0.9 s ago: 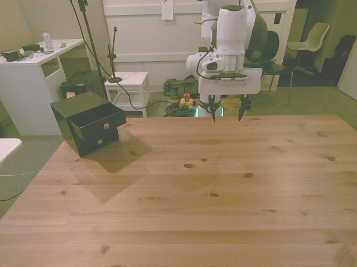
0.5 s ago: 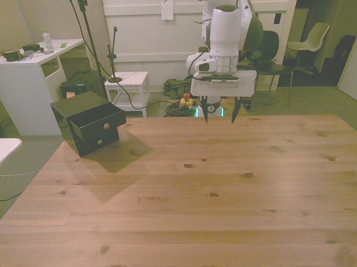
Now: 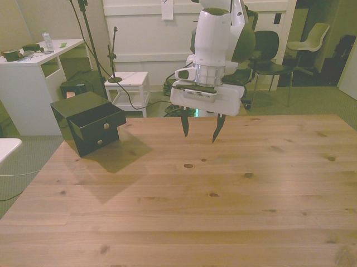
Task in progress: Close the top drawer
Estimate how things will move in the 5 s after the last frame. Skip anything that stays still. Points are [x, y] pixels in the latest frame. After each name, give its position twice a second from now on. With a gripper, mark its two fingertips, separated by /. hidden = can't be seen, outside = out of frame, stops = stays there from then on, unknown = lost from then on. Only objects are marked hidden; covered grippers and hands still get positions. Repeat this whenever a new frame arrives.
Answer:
gripper: [188, 134]/[212, 140] [165, 147]/[185, 160] [150, 143]/[163, 158] [148, 135]/[159, 149] [143, 133]/[150, 142] [138, 125]/[140, 129] [135, 122]/[135, 122] [126, 115]/[126, 115] [122, 111]/[122, 111] [123, 110]/[123, 110] [119, 112]/[119, 112]

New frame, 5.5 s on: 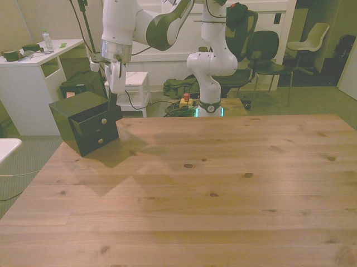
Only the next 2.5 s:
gripper: [112, 110]/[112, 110] [115, 109]/[115, 109] [115, 106]/[115, 106] [114, 104]/[114, 104] [110, 102]/[110, 102] [107, 99]/[107, 99]

